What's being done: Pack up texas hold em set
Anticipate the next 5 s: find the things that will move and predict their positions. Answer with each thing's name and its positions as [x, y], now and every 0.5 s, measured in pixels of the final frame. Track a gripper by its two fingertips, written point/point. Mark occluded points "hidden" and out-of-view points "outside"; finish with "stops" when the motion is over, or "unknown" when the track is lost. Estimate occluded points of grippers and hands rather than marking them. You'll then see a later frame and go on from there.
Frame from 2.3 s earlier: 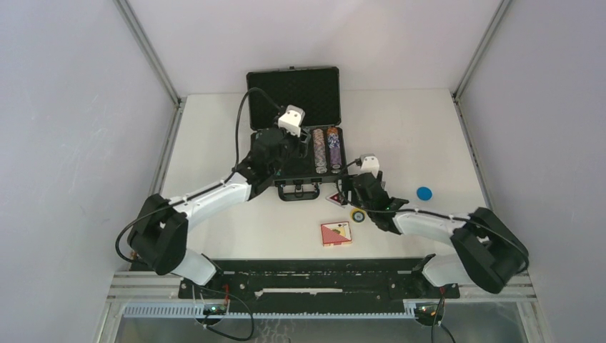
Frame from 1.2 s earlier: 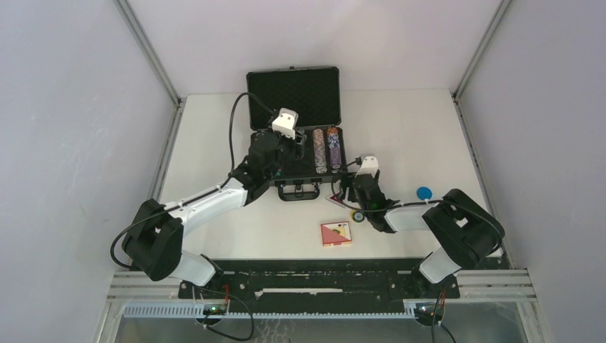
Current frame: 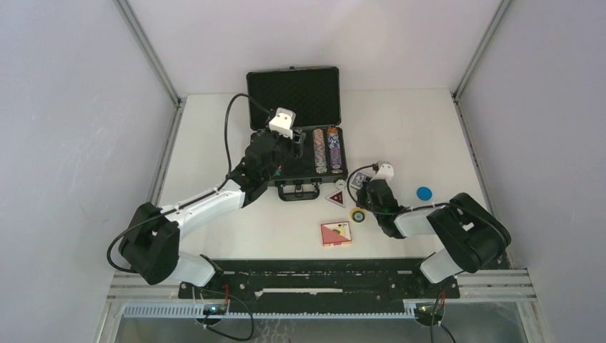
robot's left gripper: [289, 128]/[303, 133] [289, 128]/[304, 132] [291, 129]/[305, 134] [292, 130]/[305, 134] [292, 130]/[305, 134] [292, 130]/[305, 134] [292, 130]/[305, 134] [290, 133]/[306, 138] [313, 141]/[323, 152] [324, 170]/[330, 179] [332, 187]/[337, 195]
robot's right gripper: [358, 191]/[358, 191] [360, 182]/[361, 182] [331, 187]/[352, 185] [328, 186]/[349, 183] [329, 186]/[349, 184] [332, 185]/[346, 183] [333, 185]/[345, 184] [336, 183]/[348, 182] [334, 192]/[345, 188] [331, 204]/[341, 196] [331, 203]/[341, 195]

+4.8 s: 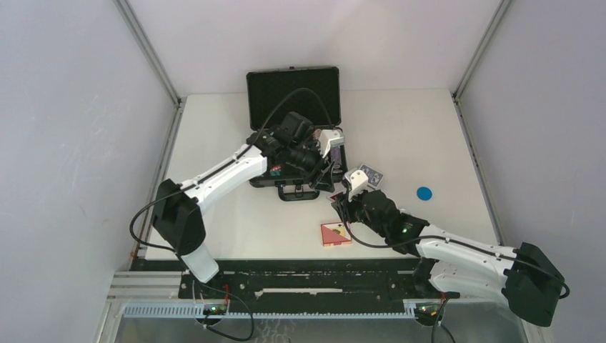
robot's left gripper: [329, 180]/[334, 189] [338, 190]/[341, 198] [340, 195]/[342, 201] [342, 204]/[342, 204] [340, 204]/[340, 204] [336, 172]/[336, 172] [332, 160]/[332, 160] [335, 155]/[335, 155] [335, 166]/[335, 166] stops
robot's right gripper: [332, 205]/[342, 197] [331, 204]/[341, 196] [332, 205]/[342, 197] [335, 207]/[344, 199] [333, 207]/[349, 195] [350, 187]/[371, 177] [361, 180]/[381, 175] stops

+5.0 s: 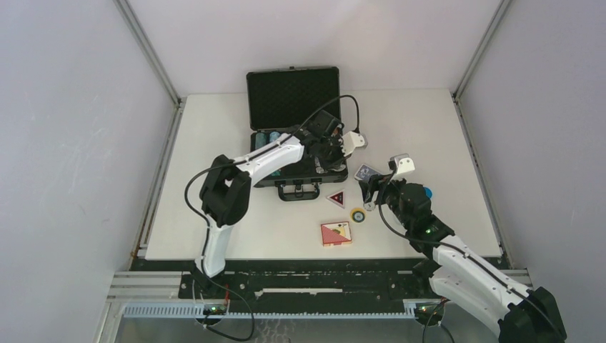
robot's left gripper: [339, 167]/[339, 167] [335, 167]/[335, 167] [335, 167]/[336, 171] [334, 166]/[336, 171] [333, 145]/[336, 150] [296, 134]/[320, 146] [283, 127]/[310, 132] stops
robot's right gripper: [359, 181]/[379, 176] [358, 182]/[378, 177] [358, 183]/[377, 178] [357, 183]/[376, 178] [358, 185]/[378, 181] [359, 184]/[380, 185] [355, 205]/[375, 205] [356, 204]/[375, 205] [360, 202]/[379, 204] [364, 203]/[383, 205] [363, 201]/[377, 203]

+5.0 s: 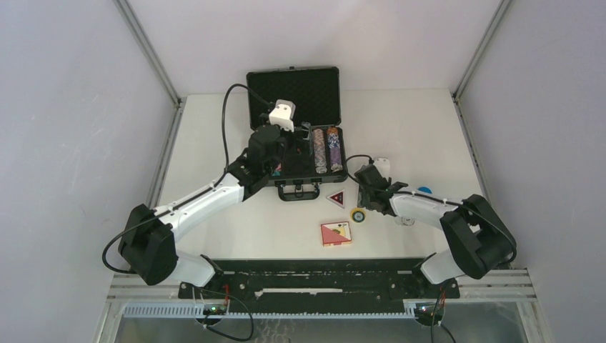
robot's left gripper: [285, 127]/[312, 132] [286, 127]/[313, 133] [288, 128]/[314, 134] [288, 128]/[314, 134] [288, 128]/[314, 134] [288, 128]/[314, 134] [288, 128]/[315, 134] [306, 125]/[330, 131] [299, 121]/[322, 127] stops
robot's right gripper: [362, 201]/[377, 202] [360, 203]/[374, 204] [358, 208]/[374, 208] [358, 204]/[375, 206] [360, 206]/[372, 206] [363, 206]/[370, 206] [364, 202]/[383, 204] [379, 198]/[405, 209] [403, 208]/[421, 226] [404, 217]/[418, 233] [403, 215]/[416, 229]

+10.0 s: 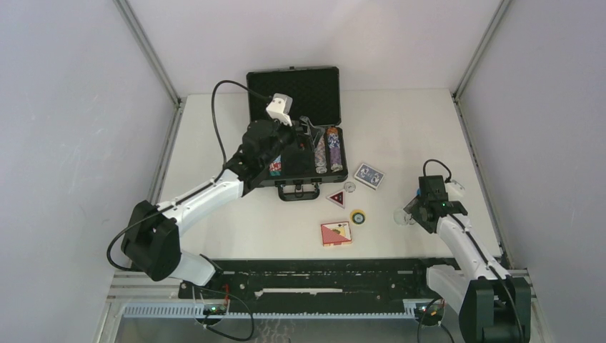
robot's left gripper: [299, 122]/[322, 128] [298, 121]/[321, 127] [296, 121]/[319, 126] [296, 121]/[319, 126] [296, 120]/[319, 125] [308, 139]/[329, 143] [308, 140]/[328, 145] [316, 146]/[333, 149] [320, 156]/[334, 159] [323, 166]/[335, 168] [326, 174]/[336, 174]
robot's right gripper: [409, 211]/[423, 223] [401, 212]/[418, 223] [404, 213]/[417, 222] [406, 214]/[416, 221] [405, 210]/[415, 217] [400, 207]/[410, 214] [384, 193]/[395, 199] [363, 186]/[374, 190] [348, 186]/[360, 187] [339, 187]/[351, 186] [335, 187]/[347, 185]

